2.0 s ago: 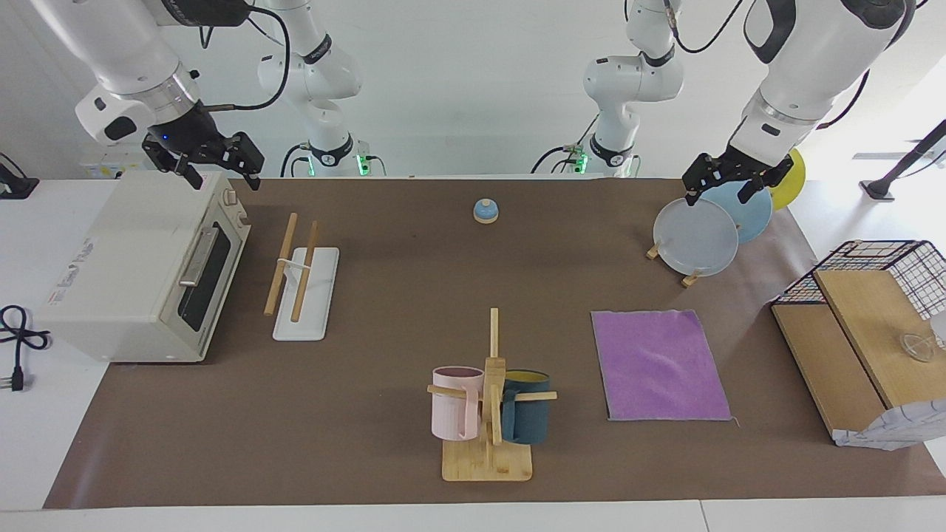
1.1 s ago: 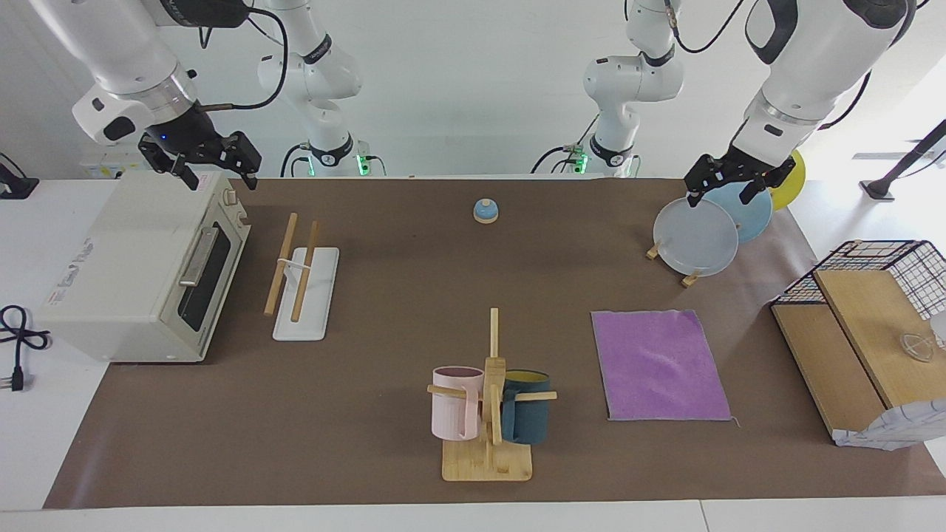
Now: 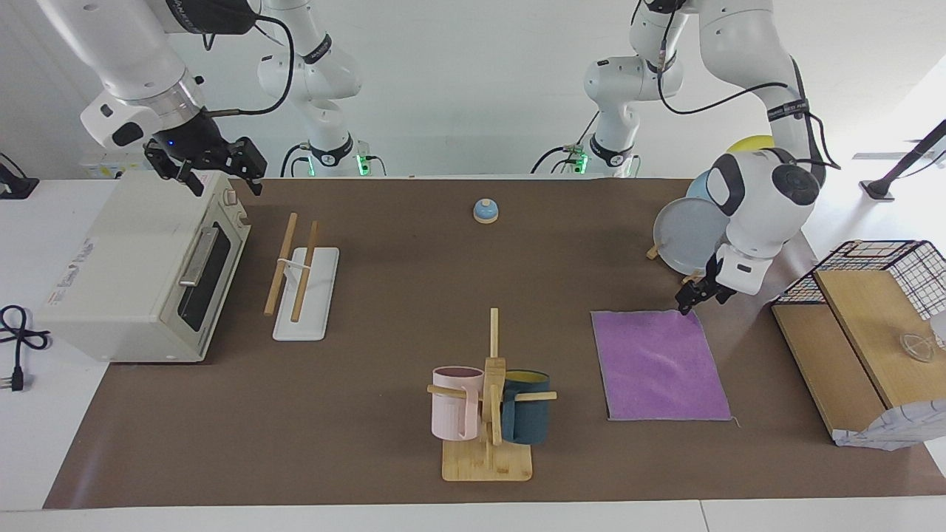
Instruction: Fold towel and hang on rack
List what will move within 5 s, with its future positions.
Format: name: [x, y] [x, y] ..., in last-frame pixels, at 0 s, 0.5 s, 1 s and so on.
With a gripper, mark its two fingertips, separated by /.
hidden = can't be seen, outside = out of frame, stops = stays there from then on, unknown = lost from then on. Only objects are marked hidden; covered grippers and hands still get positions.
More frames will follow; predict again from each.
purple and grey towel: [659, 364] [659, 364] [659, 364] [659, 364] [659, 363] [654, 362] [636, 362] [624, 356] stops
robot's left gripper: [686, 314]/[720, 303] [691, 327]/[716, 314] [695, 326]/[708, 319] [700, 323]/[700, 322] [699, 319]/[700, 318] [678, 316]/[679, 316] [627, 314]/[628, 314] [602, 308]/[602, 308] [592, 309]/[621, 308] [626, 317]/[662, 318] [622, 327]/[654, 329]
robot's right gripper: [201, 191]/[256, 190] [205, 192]/[259, 191] [214, 195]/[269, 193] [247, 202]/[303, 199] [281, 208]/[336, 205] [293, 213]/[346, 211] [293, 214]/[346, 211] [293, 215]/[346, 212] [294, 215]/[347, 213] [298, 217]/[351, 214] [312, 220]/[364, 218]

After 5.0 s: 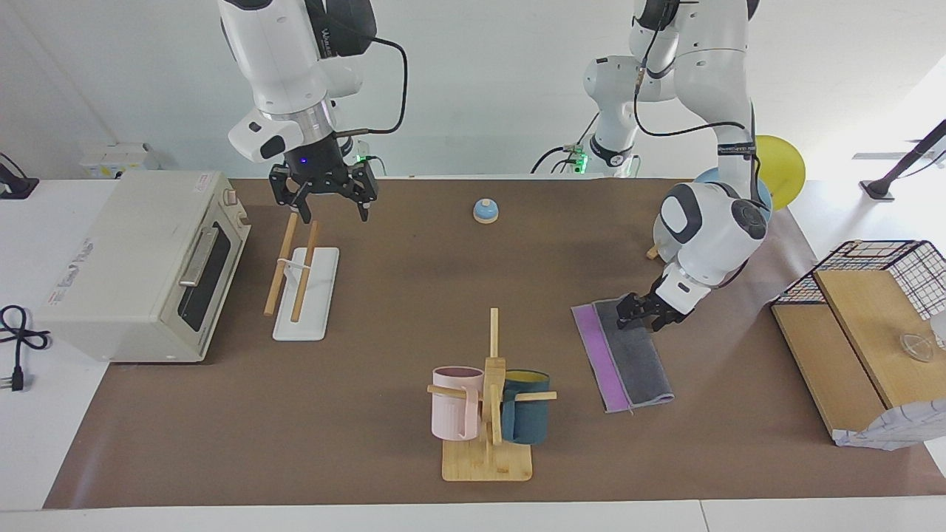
purple and grey towel: [622, 355] [622, 355] [622, 355] [624, 353] [635, 338] [593, 303] [558, 271] [522, 260] [509, 257] stops
robot's left gripper: [622, 327]/[655, 329] [622, 327]/[650, 329] [626, 326]/[640, 327] [634, 325]/[635, 325] [638, 312]/[639, 312] [602, 285]/[603, 284] [575, 253]/[574, 252] [535, 240]/[535, 240] [520, 237]/[519, 236] stops
robot's right gripper: [310, 219]/[362, 217] [328, 221]/[380, 219] [328, 221]/[380, 219] [332, 220]/[383, 219] [353, 213]/[403, 215] [397, 206]/[440, 211] [438, 208]/[461, 222] [480, 222]/[480, 244] [496, 224]/[493, 250] [497, 242]/[497, 264] [500, 256]/[501, 258]

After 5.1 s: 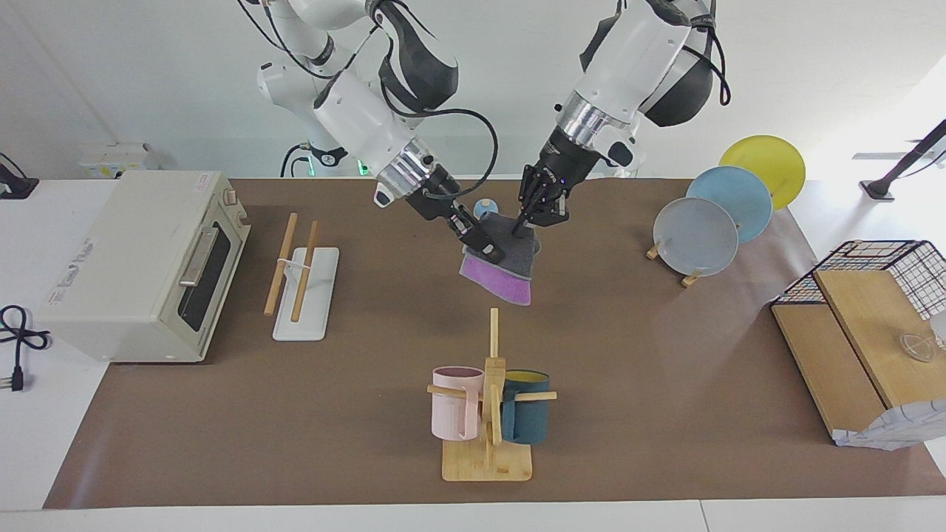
purple and grey towel: [501, 259] [427, 276] [358, 257] [314, 246] [297, 250] [287, 254] [289, 259] [296, 262] stops
robot's left gripper: [518, 236]/[518, 236] [513, 240]/[507, 227] [544, 257]/[537, 226] [633, 271]/[641, 246] [669, 256]/[703, 243] [690, 223]/[739, 219] [681, 221]/[730, 217] [686, 218]/[734, 213] [686, 217]/[734, 213] [693, 216]/[740, 212] [695, 217]/[741, 212]
robot's right gripper: [498, 258]/[498, 258] [436, 253]/[437, 253] [354, 224]/[354, 224] [308, 225]/[309, 225] [272, 231]/[273, 231] [258, 242]/[259, 242] [249, 250]/[258, 248] [218, 245]/[261, 240] [184, 212]/[234, 207] [193, 191]/[247, 189] [185, 196]/[241, 195]

